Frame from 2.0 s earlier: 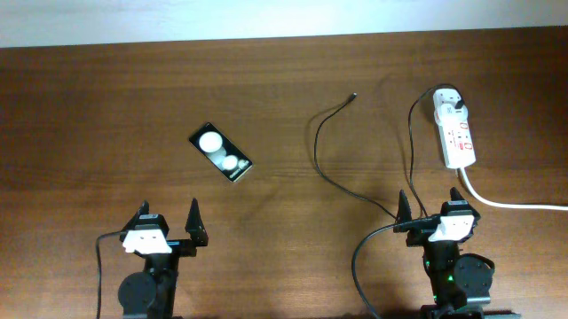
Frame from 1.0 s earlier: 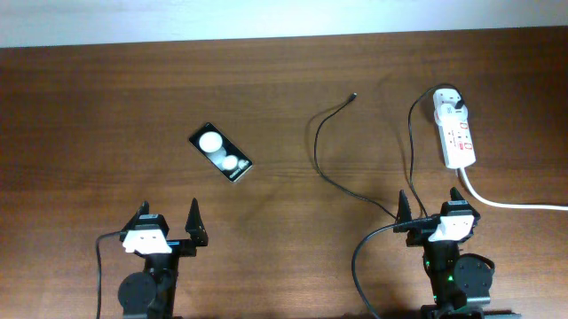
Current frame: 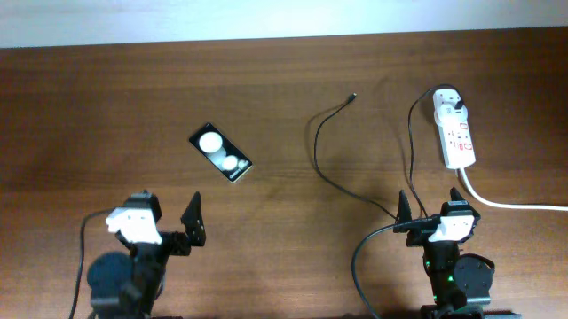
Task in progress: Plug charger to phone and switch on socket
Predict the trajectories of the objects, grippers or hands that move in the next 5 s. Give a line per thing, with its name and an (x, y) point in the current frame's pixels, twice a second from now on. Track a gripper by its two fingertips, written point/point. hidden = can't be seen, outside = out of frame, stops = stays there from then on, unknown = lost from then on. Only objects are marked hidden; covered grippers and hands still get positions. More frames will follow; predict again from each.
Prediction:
black smartphone: (220, 152) (220, 152) (220, 152) (220, 152) (220, 152) (220, 152) (221, 153) (195, 120) (193, 157) (212, 178) (233, 170)
robot's left gripper: (147, 197)/(195, 197) (159, 138)/(199, 117) (177, 100)/(213, 72) (202, 136)/(236, 114) (207, 157)/(240, 137) (210, 163)/(235, 143) (211, 160)/(235, 146) (188, 124)/(217, 107) (152, 166)/(190, 148) (202, 181)/(228, 161) (237, 174)/(258, 154)

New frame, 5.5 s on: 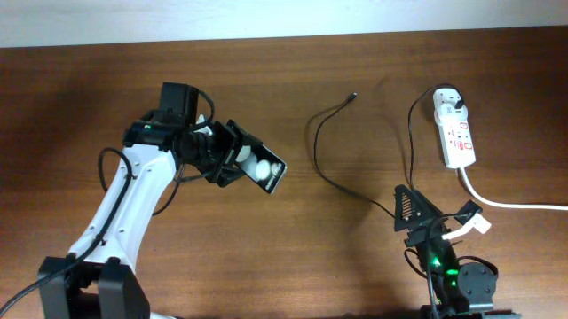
black smartphone: (254, 161) (256, 152) (260, 149) (268, 144) (276, 140) (272, 143) (264, 144) (250, 146) (235, 148) stops
robot's left gripper: (244, 172)/(259, 144) (249, 168)/(261, 139) (254, 161)/(265, 132) (255, 161)/(265, 131) (214, 176)/(235, 144) (247, 162)/(260, 121) (258, 150)/(262, 135) (250, 139)/(250, 138) (235, 142)/(235, 142) stops
robot's right gripper: (400, 187)/(412, 192) (346, 131)/(368, 145) (261, 155)/(284, 149) (269, 154)/(271, 153) (288, 143)/(288, 143) (280, 147)/(280, 149) (270, 147)/(270, 149) (275, 153)/(280, 179) (345, 76)/(386, 98) (335, 106)/(346, 112) (327, 141)/(345, 144)

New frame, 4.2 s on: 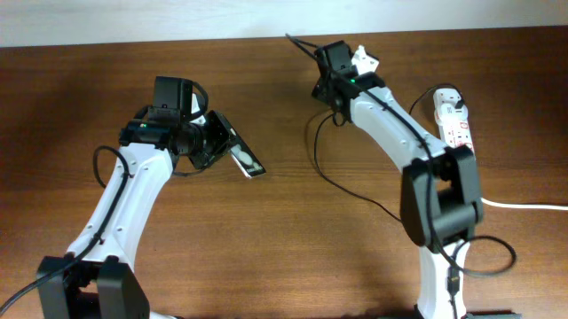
black smartphone: (235, 147) (235, 148) (236, 148) (246, 113) (252, 91) (260, 96) (264, 98) (263, 98) (258, 96) (258, 100) (251, 98)
black charger cable: (383, 167) (387, 171) (391, 176) (393, 184) (386, 186) (377, 180) (376, 180) stops
robot's left gripper: (235, 142)/(235, 142) (235, 144)/(235, 144) (235, 146)/(235, 146) (269, 101)/(270, 101) (257, 88)/(257, 87) (261, 89)/(261, 89) (269, 92)/(269, 92) (269, 93)/(270, 93) (263, 92)/(263, 91) (262, 96)/(262, 95) (253, 91)/(253, 90)
robot's right gripper: (329, 85)/(360, 101) (335, 148)/(341, 149) (335, 147)/(338, 147) (333, 150)/(333, 150) (306, 166)/(306, 166) (289, 171)/(290, 171) (288, 169)/(288, 169) (289, 166)/(289, 166) (272, 161)/(272, 161) (278, 175)/(279, 175) (273, 161)/(273, 160)

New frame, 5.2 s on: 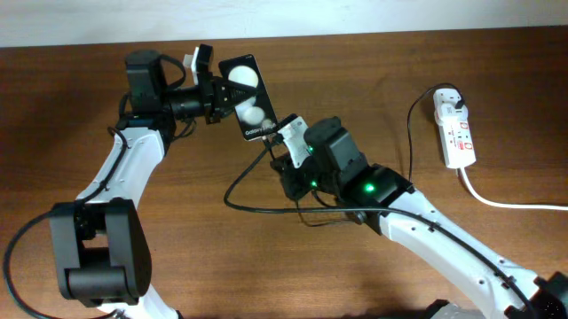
black smartphone: (248, 97) (248, 97) (197, 90) (191, 91) (220, 99) (238, 104) (239, 105) (236, 104) (232, 103) stops
black charger cable: (372, 177) (370, 179) (371, 179) (373, 183) (375, 189) (373, 190) (367, 185) (364, 183) stops
robot's left gripper: (253, 91)/(254, 91) (253, 90)/(253, 90) (180, 82)/(180, 82) (180, 82)/(180, 82) (187, 89)/(187, 88) (244, 99)/(244, 99) (244, 99)/(244, 99) (238, 97)/(238, 97) stops
robot's right gripper: (274, 163)/(274, 162) (270, 169)/(281, 161) (267, 156)/(282, 152) (268, 159)/(275, 157) (297, 154)/(298, 154) (261, 175)/(262, 175) (262, 166)/(263, 166) (262, 176)/(263, 176) (253, 167)/(254, 167) (253, 166)/(253, 166) (251, 163)/(251, 163)

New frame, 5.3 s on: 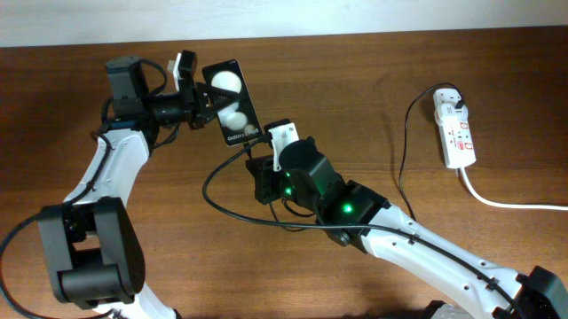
black smartphone: (233, 102) (257, 110) (290, 120) (304, 138) (298, 137) stops
black charger cable: (359, 182) (367, 185) (380, 193) stops
robot's left gripper: (238, 98)/(238, 98) (250, 98)/(250, 98) (294, 116)/(294, 116) (308, 135)/(310, 134) (294, 132)/(320, 122) (273, 128)/(304, 120) (127, 113)/(179, 97) (83, 251)/(139, 226) (68, 295)/(126, 268) (62, 311)/(119, 284) (62, 311)/(119, 284)
robot's right gripper: (250, 162)/(250, 162) (295, 161)/(343, 154) (302, 181)/(348, 172) (326, 157)/(374, 156) (326, 162)/(374, 160) (326, 163)/(375, 161) (316, 158)/(364, 156) (352, 155)/(352, 155) (495, 145)/(495, 145) (473, 129)/(473, 130) (463, 124)/(463, 124)

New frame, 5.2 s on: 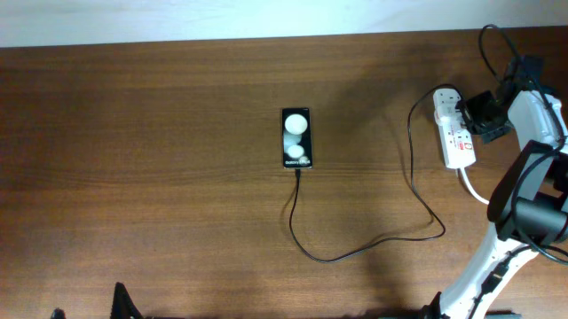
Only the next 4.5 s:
robot's left gripper: (62, 311)/(119, 284) (62, 311)/(119, 284) (62, 311)/(119, 284) (60, 314)/(117, 284) (54, 298)/(110, 267) (129, 213)/(170, 197) (140, 207)/(185, 199) stops
robot's right gripper: (463, 123)/(463, 123) (458, 124)/(458, 125) (443, 136)/(443, 136) (513, 87)/(513, 88) (538, 51)/(538, 51) (535, 50)/(537, 52) (552, 59)/(559, 63) outside outside (520, 284)/(535, 276)

